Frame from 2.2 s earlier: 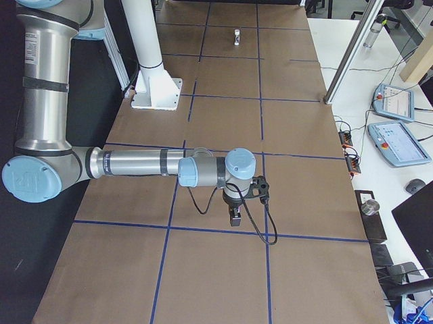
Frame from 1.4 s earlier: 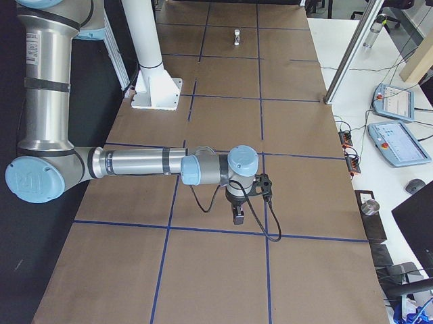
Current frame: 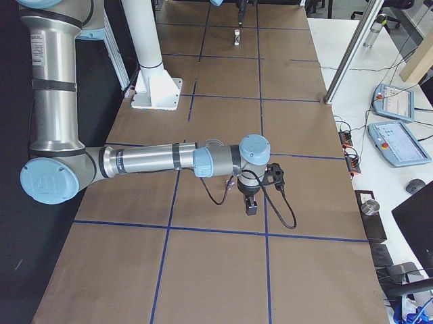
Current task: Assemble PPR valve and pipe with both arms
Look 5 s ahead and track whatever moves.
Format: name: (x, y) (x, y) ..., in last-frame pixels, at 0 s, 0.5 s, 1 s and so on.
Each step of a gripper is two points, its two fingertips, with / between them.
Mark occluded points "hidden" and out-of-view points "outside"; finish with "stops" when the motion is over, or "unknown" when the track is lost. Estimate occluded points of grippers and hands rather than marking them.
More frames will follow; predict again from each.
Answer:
white PPR valve: (237, 37) (237, 37) (237, 37) (238, 36) (239, 35) (240, 39) (238, 59) (236, 79) (234, 89) stops
robot's left gripper: (242, 21)/(240, 27) (237, 29)/(235, 35) (236, 29)/(234, 35) (236, 31)/(235, 35) (236, 30)/(236, 32) (238, 31)/(238, 34) (230, 56)/(232, 59) (233, 77)/(235, 80) (232, 84)/(234, 88) stops

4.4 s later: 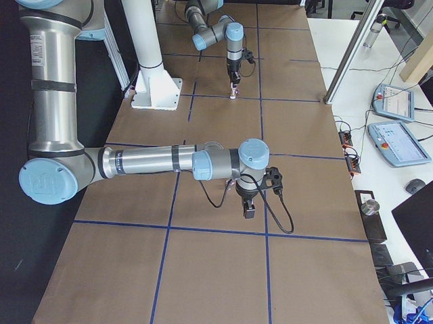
robot's left gripper: (231, 85)/(233, 89) (230, 86)/(232, 89) (231, 81)/(234, 89) (234, 65)/(234, 74) (242, 40)/(238, 48) (248, 7)/(244, 13) outside stops
robot's right gripper: (242, 192)/(246, 214) (242, 192)/(246, 214) (242, 192)/(247, 214) (243, 191)/(247, 213) (243, 189)/(248, 211) (243, 187)/(248, 208) (243, 167)/(246, 187) (237, 157)/(239, 175) (233, 171)/(236, 188) (229, 176)/(232, 191) (229, 181)/(230, 187)

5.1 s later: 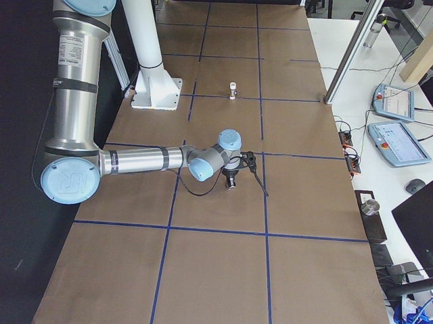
small chrome pipe fitting: (230, 184) (238, 160) (242, 135) (239, 110) (235, 85) (235, 81) stops
robot's right gripper: (229, 181)/(230, 186) (234, 166)/(235, 171) (244, 123)/(245, 128) (242, 92)/(242, 97) (235, 81)/(235, 85) (234, 75)/(234, 79) (235, 75)/(235, 79) (235, 76)/(235, 80) stops

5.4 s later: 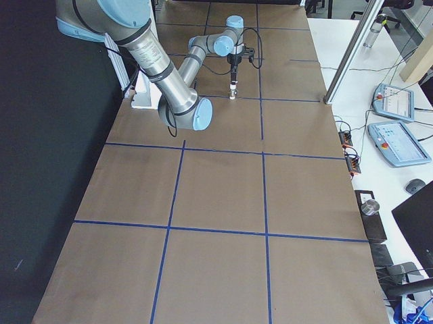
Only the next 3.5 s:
robot's right gripper: (234, 76)/(234, 84) (240, 74)/(240, 84) (262, 85)/(265, 97) (277, 126)/(285, 140) (260, 180)/(269, 199) (236, 213)/(242, 235) (230, 217)/(235, 240) (230, 215)/(235, 238)

